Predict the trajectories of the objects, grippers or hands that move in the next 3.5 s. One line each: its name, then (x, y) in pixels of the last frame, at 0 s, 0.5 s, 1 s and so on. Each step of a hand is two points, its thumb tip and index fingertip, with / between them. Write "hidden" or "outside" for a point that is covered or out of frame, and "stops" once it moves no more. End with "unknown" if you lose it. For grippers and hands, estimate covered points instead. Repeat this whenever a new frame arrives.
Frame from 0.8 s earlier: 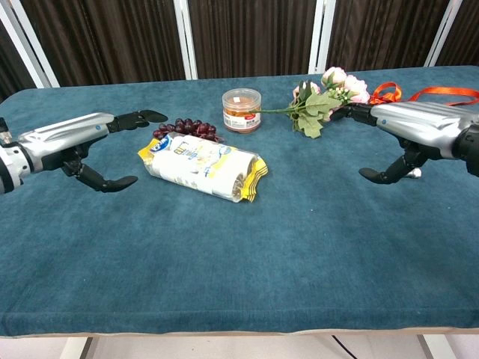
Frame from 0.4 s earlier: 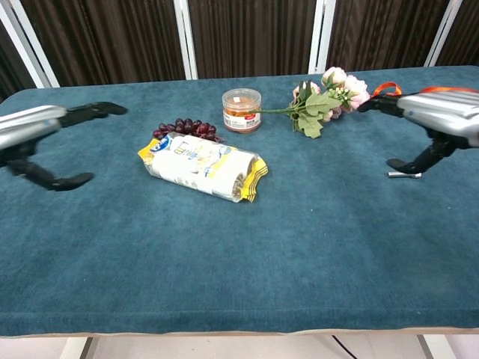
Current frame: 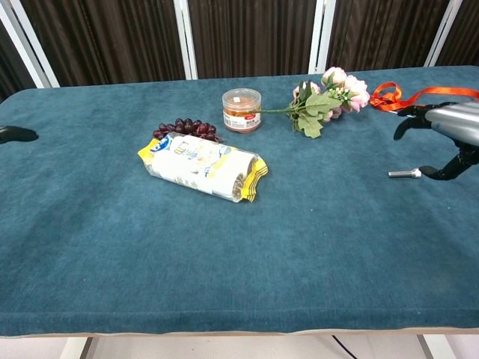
left robot hand: (0, 203)/(37, 137) (0, 218)/(28, 153) (0, 220)/(23, 154) (0, 220)/(22, 155) (0, 220)/(19, 154) (0, 222)/(21, 157) (0, 223)/(23, 157) (0, 221)/(19, 155)
right robot hand: (420, 168)/(395, 138) (398, 182)/(389, 170) (401, 183)/(396, 174) (398, 185)/(396, 177) (394, 181)/(394, 175) (403, 169)/(404, 164) (406, 167)/(405, 162) (407, 166)/(396, 152)

